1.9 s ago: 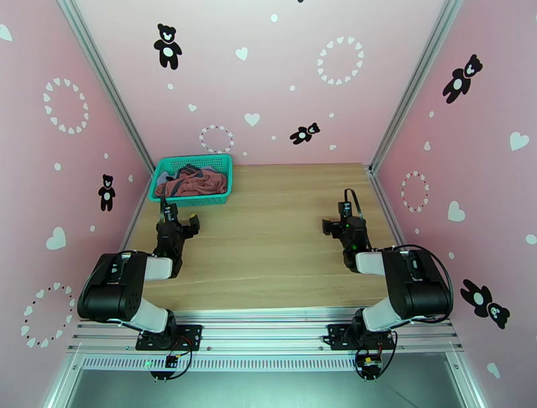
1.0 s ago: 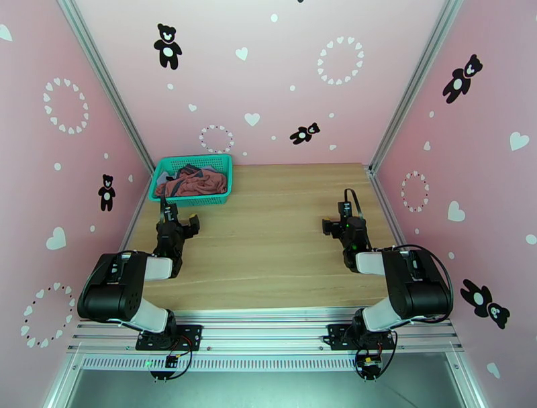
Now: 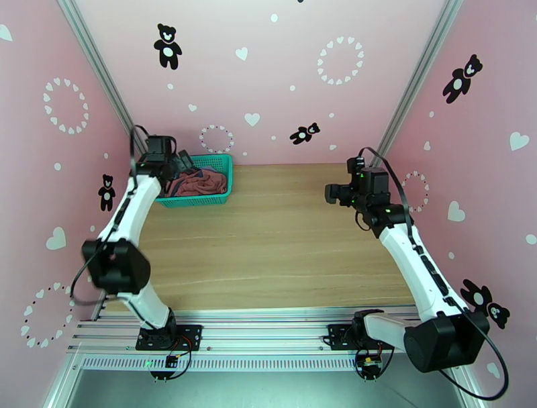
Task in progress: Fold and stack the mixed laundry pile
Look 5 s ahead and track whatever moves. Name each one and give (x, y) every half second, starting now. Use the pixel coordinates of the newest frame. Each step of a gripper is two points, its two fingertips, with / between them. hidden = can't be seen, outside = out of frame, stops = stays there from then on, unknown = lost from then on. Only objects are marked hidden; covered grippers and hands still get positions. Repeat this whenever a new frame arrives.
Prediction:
red tank top with dark trim: (193, 182) (193, 182) (198, 183) (209, 183) (220, 184) (224, 185) (217, 186) (216, 184) (216, 182) (215, 180) (238, 203)
left gripper: (161, 159)/(188, 154) (178, 168)/(195, 165) (191, 168)/(201, 166) (197, 153)/(205, 151) (204, 138)/(209, 137) (207, 130)/(210, 130) (204, 135)/(207, 134) (202, 133)/(205, 133) (199, 132)/(203, 131) (197, 130)/(201, 129) (209, 150)/(212, 150)
right gripper: (327, 195)/(360, 196) (322, 202)/(355, 203) (311, 206)/(342, 203) (290, 203)/(317, 193) (269, 201)/(292, 183) (243, 214)/(264, 192) (207, 249)/(231, 229) (212, 236)/(229, 222) (216, 224)/(226, 215) (221, 211)/(224, 208) (265, 203)/(269, 201)

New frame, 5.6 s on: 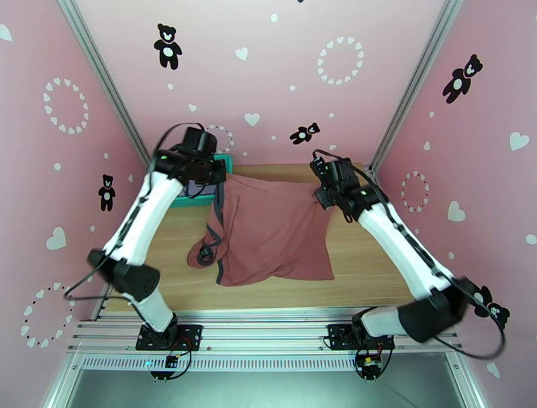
red tank top with dark trim: (267, 230) (273, 234) (278, 237) (282, 239) (282, 239) (282, 239) (279, 238) (265, 230) (251, 234) stops
left gripper: (222, 174)/(226, 174) (238, 178)/(249, 177) (254, 182)/(272, 181) (252, 196)/(271, 193) (222, 228)/(234, 219) (213, 239)/(219, 231) (214, 229)/(217, 224) (200, 182)/(203, 179) (197, 195)/(200, 193) (198, 212)/(201, 210) (197, 214)/(201, 212)
right gripper: (319, 195)/(322, 193) (324, 201)/(334, 200) (329, 208)/(346, 207) (311, 217)/(332, 213) (261, 229)/(278, 218) (240, 230)/(252, 220) (242, 219)/(247, 216) (251, 196)/(256, 193) (239, 201)/(250, 193) (221, 224)/(229, 211) (213, 234)/(212, 217)

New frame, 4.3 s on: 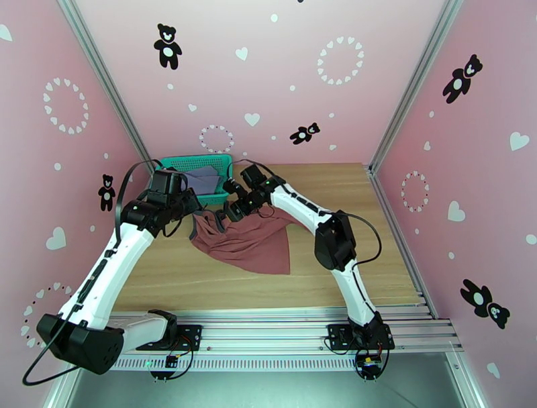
red tank top with dark trim: (251, 237) (251, 237) (251, 237) (251, 237) (251, 237) (237, 209) (253, 201) (277, 207) (301, 228) stops
left gripper: (198, 211)/(201, 208) (197, 214)/(201, 212) (197, 214)/(201, 212) (197, 214)/(201, 212) (193, 211)/(196, 208) (174, 159)/(177, 157) (225, 142)/(228, 140) (277, 146)/(280, 145) (282, 175)/(292, 174) (228, 180)/(251, 179) (227, 206)/(245, 205)
right gripper: (227, 217)/(241, 207) (213, 235)/(212, 217) (212, 233)/(211, 217) (211, 230)/(211, 217) (219, 227)/(221, 223) (265, 167)/(268, 164) (300, 166)/(303, 163) (332, 180)/(336, 178) (338, 205)/(350, 203) (319, 201)/(345, 200) (310, 201)/(332, 199)

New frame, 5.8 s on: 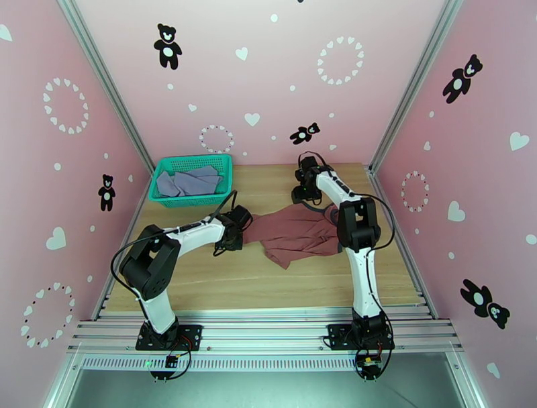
red tank top with dark trim: (300, 232) (291, 222) (282, 209) (286, 213) (289, 231) stops
left gripper: (226, 246)/(236, 247) (226, 216)/(232, 216) (221, 186)/(224, 186) (202, 178)/(205, 178) (209, 182)/(213, 182) (238, 187)/(242, 187) (243, 187)/(252, 187) (241, 181)/(263, 181) (214, 250)/(235, 242) (211, 272)/(230, 262) (217, 271)/(227, 266)
right gripper: (295, 201)/(312, 199) (308, 188)/(318, 187) (332, 176)/(335, 176) (367, 175)/(370, 175) (359, 176)/(362, 176) (329, 179)/(333, 179) (323, 186)/(332, 186) (326, 188)/(347, 187) (304, 235)/(328, 230) (297, 249)/(321, 243) (296, 249)/(320, 243)

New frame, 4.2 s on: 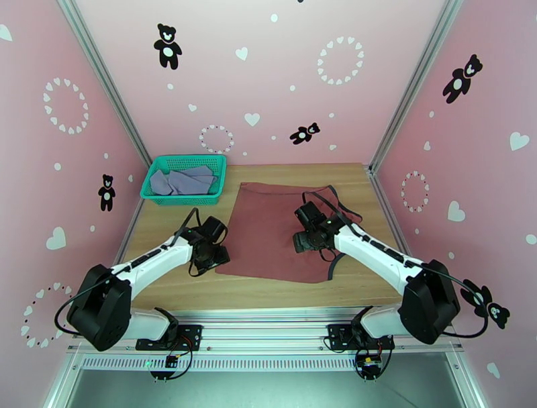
left gripper: (207, 269)/(227, 259) (213, 275)/(232, 264) (220, 269)/(223, 268) (214, 264)/(217, 262) (210, 260)/(213, 259) stops
right gripper: (297, 249)/(321, 243) (296, 249)/(321, 243) (295, 249)/(320, 243) (323, 237)/(343, 241) (343, 226)/(356, 233) (354, 215)/(357, 216) (351, 215)/(364, 216) (340, 230)/(364, 233) (343, 247)/(365, 250) (345, 236)/(358, 242) (345, 237)/(351, 241)

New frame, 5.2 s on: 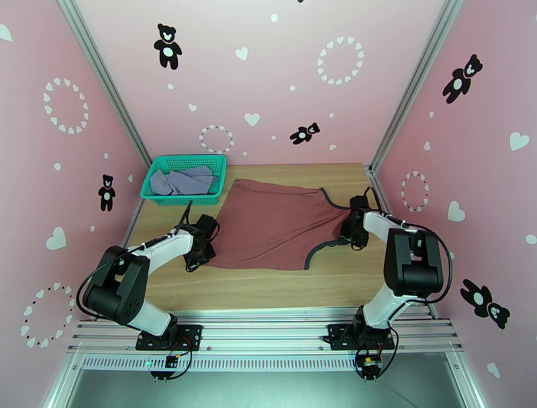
left gripper: (206, 260)/(210, 259) (206, 258)/(210, 256) (206, 256)/(210, 255) (206, 256)/(210, 254) (206, 255)/(210, 254) (204, 250)/(207, 249) (203, 250)/(206, 249) (203, 250)/(206, 249) (206, 243)/(209, 241) (208, 235)/(212, 234) (212, 228)/(216, 226)
right gripper: (346, 239)/(349, 241) (354, 238)/(357, 240) (361, 240)/(364, 241) (343, 245)/(353, 242) (309, 253)/(331, 242) (289, 287)/(305, 273) (289, 287)/(306, 274) (289, 288)/(303, 275) (294, 278)/(304, 269) (299, 268)/(305, 263) (302, 259)/(305, 257)

